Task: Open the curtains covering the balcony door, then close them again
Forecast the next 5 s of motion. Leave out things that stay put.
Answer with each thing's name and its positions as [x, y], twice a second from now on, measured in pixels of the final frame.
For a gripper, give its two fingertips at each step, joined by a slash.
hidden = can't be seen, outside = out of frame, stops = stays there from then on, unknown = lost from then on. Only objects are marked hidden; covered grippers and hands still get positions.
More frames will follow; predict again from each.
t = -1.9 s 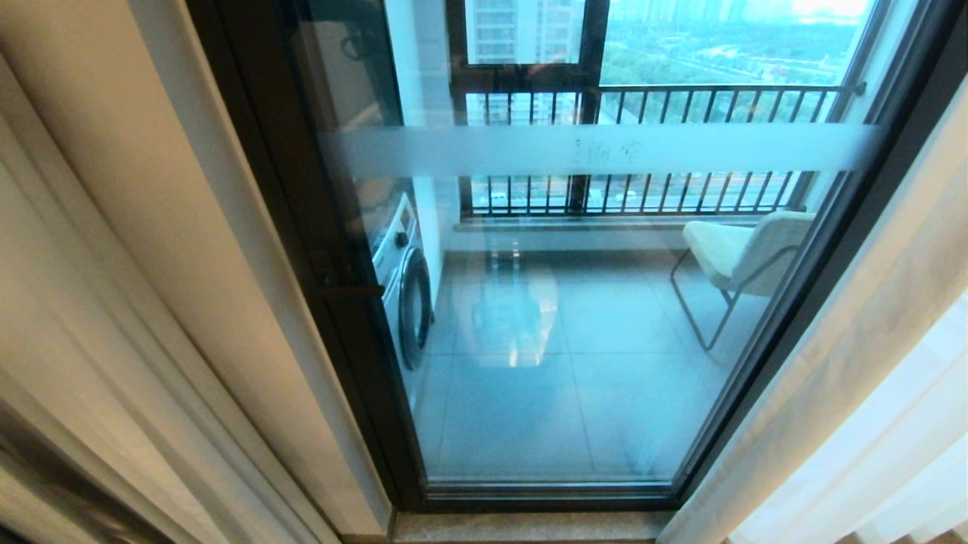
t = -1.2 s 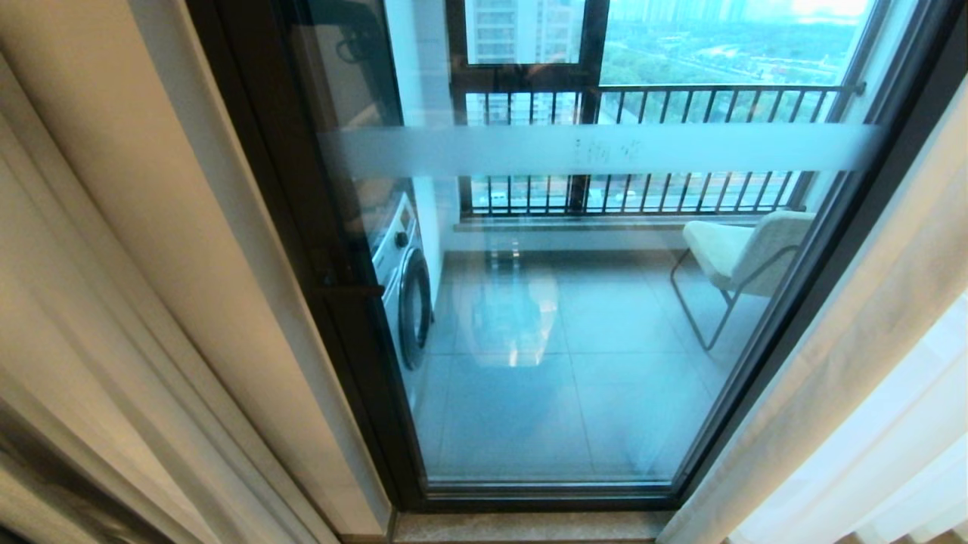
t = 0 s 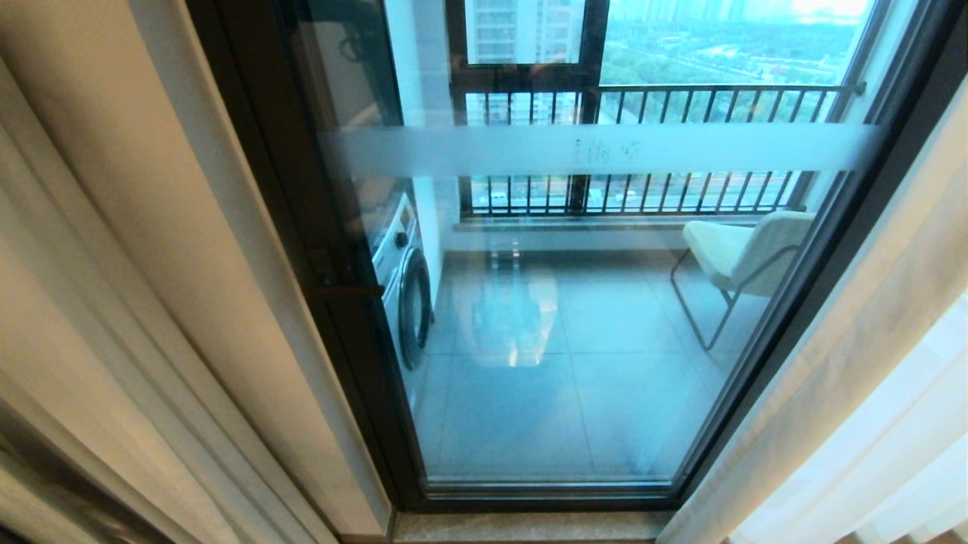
white sheer curtain: [98, 355] [100, 354] [105, 349] [114, 337] [123, 325] [127, 318] [131, 315] [133, 312] stops

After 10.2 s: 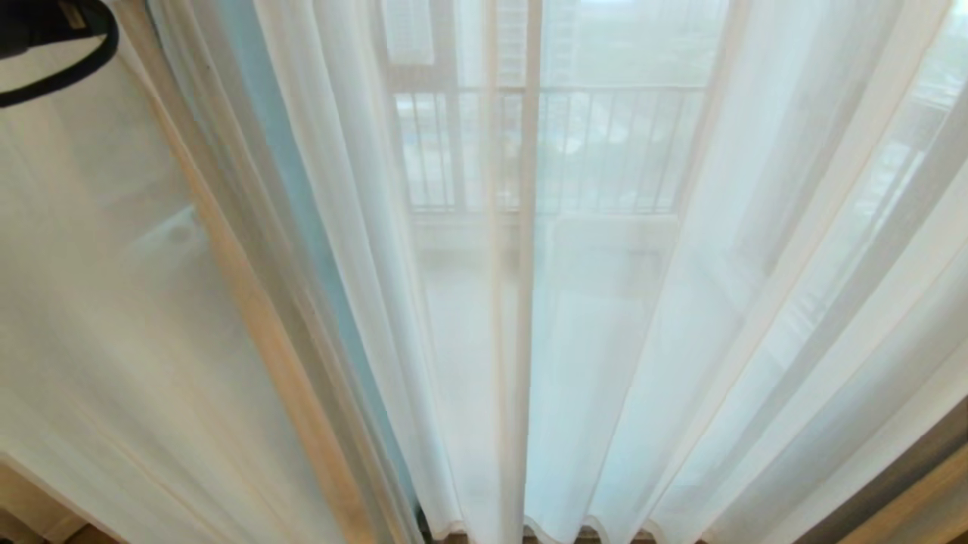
white sheer curtain: [147, 302] [149, 300] [152, 297] [158, 293] [189, 284] [231, 275] [270, 272] [296, 272] [300, 272] [288, 273] [274, 276]

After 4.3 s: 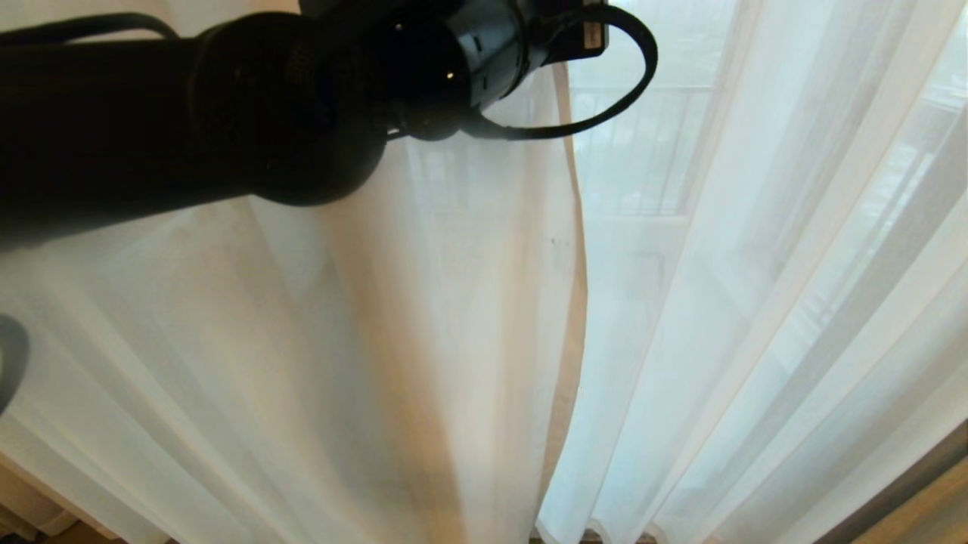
white sheer curtain: [295, 272] [280, 275] [266, 277] [247, 281] [212, 286] [185, 294] [159, 302] stops
left gripper: outside outside outside [521, 95]/[512, 92] [442, 185]/[432, 182] [360, 246]/[352, 243] [278, 304]/[271, 301] [197, 388]/[190, 380] outside outside outside

